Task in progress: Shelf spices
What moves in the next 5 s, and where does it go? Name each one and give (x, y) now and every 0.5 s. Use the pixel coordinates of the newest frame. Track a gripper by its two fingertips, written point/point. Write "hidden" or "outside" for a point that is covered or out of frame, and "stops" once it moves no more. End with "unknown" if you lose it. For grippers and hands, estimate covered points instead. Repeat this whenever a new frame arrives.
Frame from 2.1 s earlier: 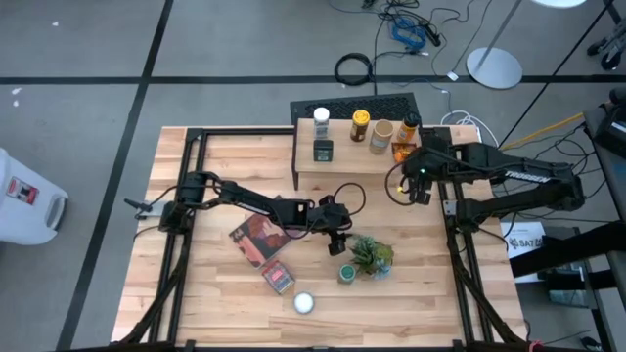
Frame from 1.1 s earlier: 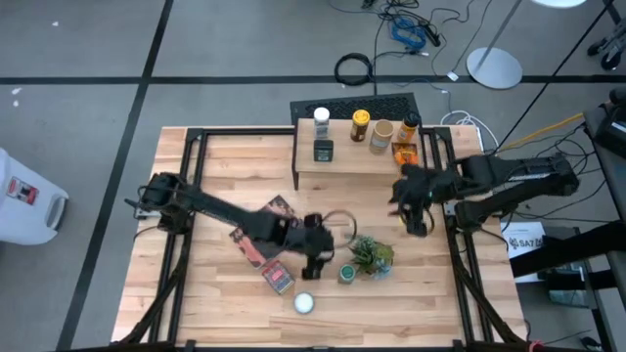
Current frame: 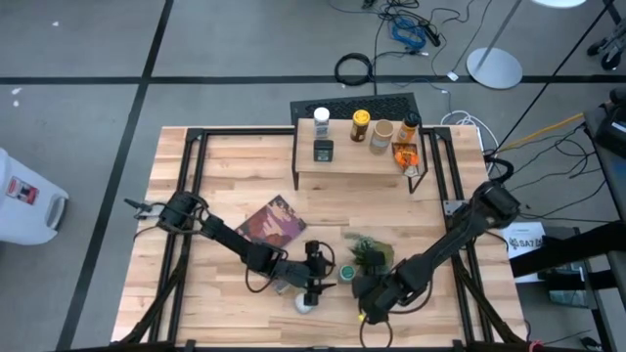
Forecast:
green-lidded spice jar: (346, 275) (339, 277) (335, 279) (334, 282) (330, 261) (343, 188) (362, 157) (365, 151) (362, 150) (363, 162) (363, 174)
robot's left gripper: (336, 266)/(336, 285) (342, 268)/(340, 286) (341, 273)/(338, 289) (340, 277)/(337, 291) (338, 260)/(337, 274) (349, 176)/(354, 191) (364, 151)/(368, 164) (363, 145)/(369, 157) (361, 146)/(367, 157) (362, 160)/(364, 173) (367, 175)/(365, 189)
robot's right gripper: (361, 293)/(361, 283) (347, 287)/(347, 278) (343, 286)/(343, 277) (346, 290)/(346, 280) (354, 295)/(354, 284) (364, 294)/(364, 283) (372, 299)/(372, 288) (375, 302)/(375, 291) (377, 298)/(378, 287) (377, 251)/(381, 240) (388, 197)/(399, 177)

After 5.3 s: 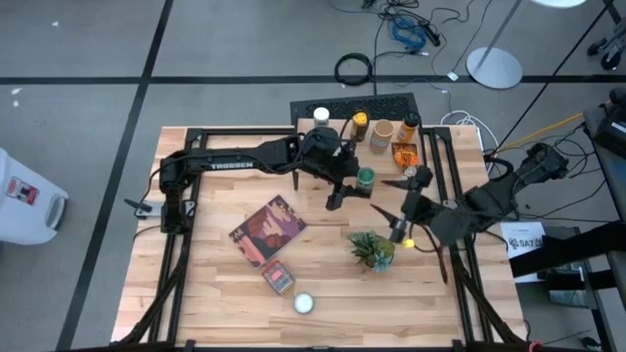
green-lidded spice jar: (364, 181) (364, 169) (365, 158) (364, 153) stops
robot's left gripper: (371, 180)/(368, 194) (367, 180)/(363, 194) (367, 156)/(369, 169) (364, 148)/(369, 159) (363, 149)/(369, 160) (362, 146)/(369, 158) (362, 147)/(369, 160) (362, 147)/(369, 159) (362, 145)/(370, 161) (362, 144)/(370, 159) (362, 140)/(368, 158)
robot's right gripper: (373, 204)/(383, 182) (368, 193)/(377, 172) (368, 186)/(377, 168) (378, 190)/(386, 172) (383, 195)/(390, 177) (383, 196)/(390, 178) stops

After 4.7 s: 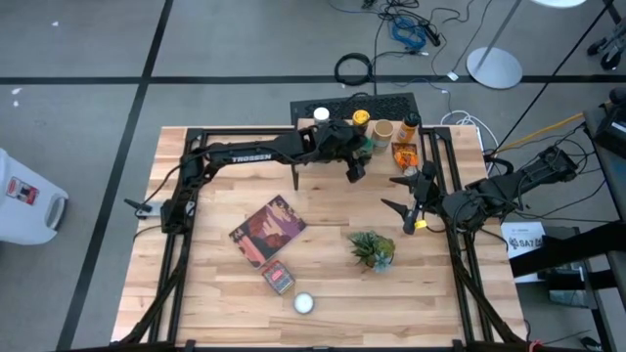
red spice tin: (278, 277) (278, 277) (278, 277) (278, 277) (278, 277) (278, 277) (278, 277) (285, 276) (295, 274) stops
robot's left gripper: (363, 141)/(370, 158) (362, 139)/(368, 157) (349, 126)/(356, 146) (301, 159)/(306, 182) (280, 224)/(284, 246) (265, 263)/(271, 283) (256, 261)/(263, 279) (267, 256)/(274, 273) (279, 251)/(287, 268) (277, 253)/(284, 270) (284, 262)/(290, 279)
robot's right gripper: (383, 199)/(390, 180) (383, 201)/(390, 182) (383, 204)/(390, 184) (383, 227)/(383, 206) (368, 268)/(363, 247) (351, 291)/(345, 270) (338, 295)/(333, 275) (321, 287)/(317, 268) (308, 276)/(307, 259) (316, 275)/(317, 259) (313, 285)/(315, 271)

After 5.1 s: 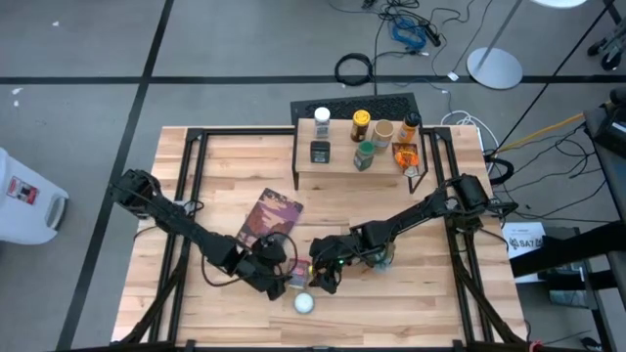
red spice tin: (298, 274) (296, 274) (297, 267) (297, 262) (293, 264) (289, 267) (286, 269) (283, 269) (281, 269) (284, 268) (294, 270)
robot's left gripper: (286, 261)/(292, 278) (288, 259)/(295, 272) (293, 256)/(300, 268) (300, 253)/(306, 266) (302, 259)/(305, 273) (300, 260)/(302, 275) (288, 263)/(287, 282) (278, 254)/(276, 274) (264, 259)/(265, 279) (266, 267)/(269, 286) (283, 265)/(286, 283)
robot's right gripper: (310, 285)/(312, 271) (305, 285)/(309, 273) (298, 275)/(302, 264) (296, 275)/(298, 264) (297, 264)/(299, 252) (302, 266)/(304, 251) (305, 266)/(306, 251) (304, 267)/(306, 252) (304, 264)/(305, 249) (305, 270)/(306, 255) (314, 268)/(315, 253)

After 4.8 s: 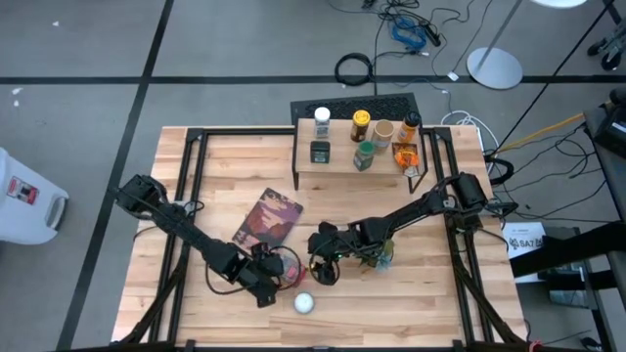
red spice tin: (291, 269) (298, 271) (311, 269) (323, 267) (336, 265) (347, 263) (347, 263) (346, 263) (346, 263) (344, 262) (341, 260)
robot's left gripper: (278, 268)/(281, 286) (291, 263)/(295, 281) (299, 265)/(302, 282) (300, 261)/(303, 278) (306, 258)/(309, 276) (307, 260)/(307, 279) (315, 255)/(315, 274) (330, 244)/(329, 263) (331, 235)/(332, 253) stops
robot's right gripper: (306, 269)/(307, 254) (314, 269)/(314, 254) (306, 271)/(306, 256) (301, 267)/(303, 252) (295, 259)/(298, 245) (309, 259)/(311, 244) (338, 269)/(337, 253) (366, 304)/(363, 286) (356, 296)/(358, 280) (355, 285)/(358, 269) (351, 280)/(353, 265)

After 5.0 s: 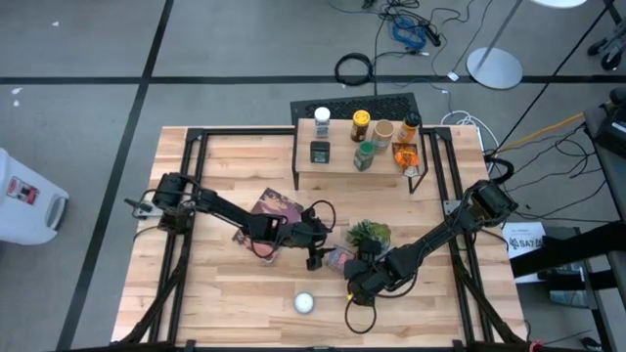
robot's right gripper: (351, 280)/(353, 265) (350, 281)/(352, 265) (346, 282)/(348, 266) (346, 281)/(348, 265) (349, 277)/(352, 262) (338, 276)/(341, 261) (333, 273)/(336, 257) (338, 278)/(344, 262) (340, 280)/(348, 261) (341, 273)/(351, 254) (337, 274)/(348, 254)

